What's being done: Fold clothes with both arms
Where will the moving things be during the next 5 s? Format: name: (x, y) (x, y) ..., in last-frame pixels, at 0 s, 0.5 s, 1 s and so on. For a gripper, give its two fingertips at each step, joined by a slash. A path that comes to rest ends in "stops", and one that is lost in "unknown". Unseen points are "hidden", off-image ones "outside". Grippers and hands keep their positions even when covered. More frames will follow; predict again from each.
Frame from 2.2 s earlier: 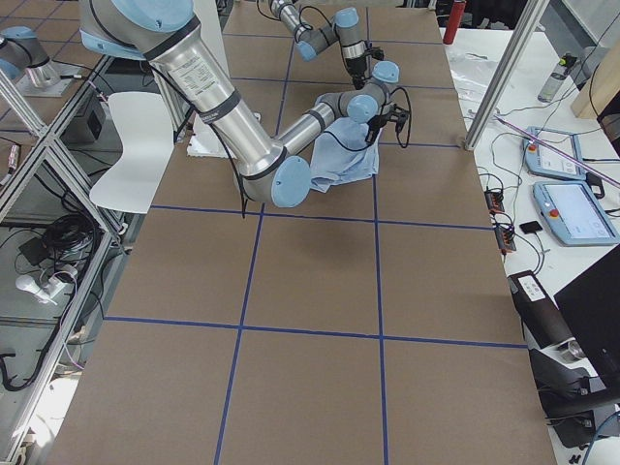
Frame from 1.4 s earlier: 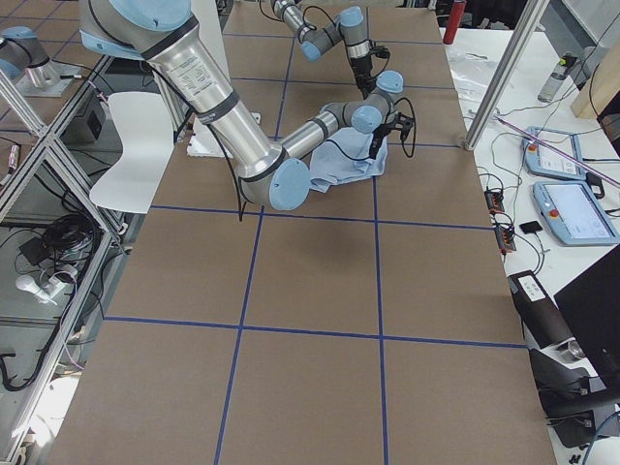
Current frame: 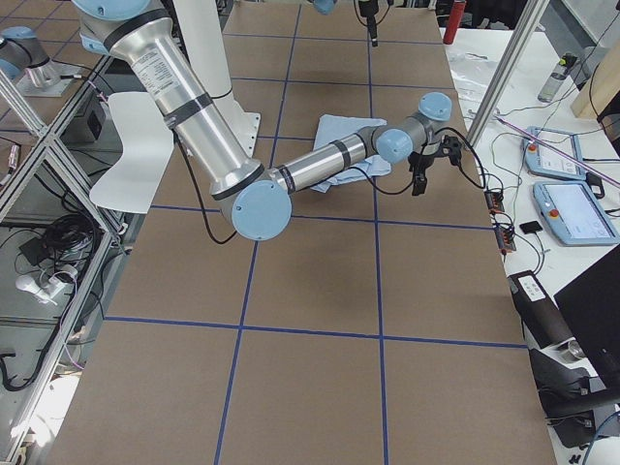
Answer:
robot's left gripper: (372, 40)/(374, 48) (379, 7)/(376, 16) outside outside outside/(346, 3) outside/(344, 2) outside/(342, 0) stops
robot's right gripper: (410, 170)/(413, 192) (412, 226)/(420, 254) (398, 269)/(408, 301) (385, 281)/(393, 314) (380, 294)/(391, 325) (377, 295)/(381, 328) (362, 302)/(359, 337) (342, 306)/(337, 341) (336, 308)/(334, 344) (340, 306)/(338, 341) (343, 304)/(340, 340)

